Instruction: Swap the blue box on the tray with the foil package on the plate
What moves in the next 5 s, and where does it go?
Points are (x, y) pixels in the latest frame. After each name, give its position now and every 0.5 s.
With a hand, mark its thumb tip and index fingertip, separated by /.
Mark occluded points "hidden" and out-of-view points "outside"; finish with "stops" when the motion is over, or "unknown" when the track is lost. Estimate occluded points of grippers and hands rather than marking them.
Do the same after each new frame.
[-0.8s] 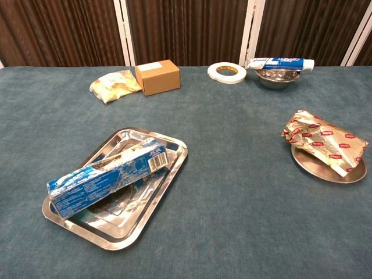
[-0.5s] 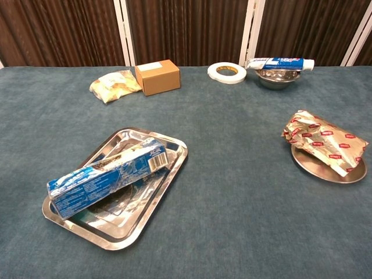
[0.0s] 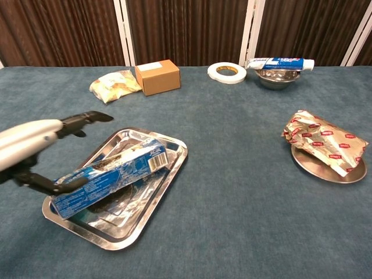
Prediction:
blue cookie box: (109, 177) (110, 176) (141, 130) (178, 117) (205, 114) (210, 120) stops
gold foil package with red logos: (325, 142) (325, 142) (325, 142) (325, 142) (325, 142) (325, 142) (326, 139) (326, 129) (287, 173) (264, 206) (264, 205)
left robot hand: (88, 180)/(113, 119) (112, 187)/(131, 137) (144, 134)/(155, 105) (181, 119)/(191, 93) (207, 113)/(219, 78) (146, 115)/(159, 60) (67, 115)/(80, 52) (42, 115)/(55, 53) (30, 117)/(42, 52) (20, 117)/(30, 51) (6, 117)/(15, 53)
right robot hand: outside outside outside outside outside outside (342, 158)/(322, 106) (322, 145)/(317, 102) (304, 186)/(267, 127) (301, 171)/(252, 105) (256, 120)/(225, 71)

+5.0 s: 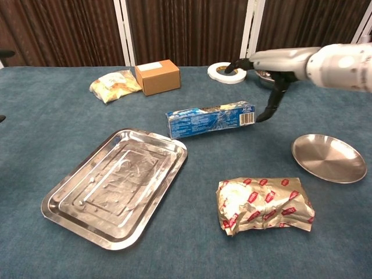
blue cookie box: (210, 120) (210, 118) (224, 105) (293, 105) (325, 122) (316, 134) stops
gold foil package with red logos: (264, 205) (264, 205) (264, 205) (264, 205) (264, 205) (264, 205) (264, 205) (264, 205) (265, 206) (248, 172) (136, 155)
left robot hand: (6, 117)/(15, 53) outside outside (14, 133)/(33, 70) (19, 138)/(39, 78) (26, 143)/(45, 82) (77, 165)/(103, 99) (196, 212)/(225, 144) (254, 230)/(273, 171) (248, 175)/(249, 152) (129, 156)/(144, 126)
right robot hand: (256, 120)/(225, 71) (226, 127)/(208, 96) (222, 117)/(212, 90) (286, 119)/(283, 88) (331, 139)/(311, 100) (351, 146)/(314, 99) (371, 134)/(339, 87) outside outside outside outside

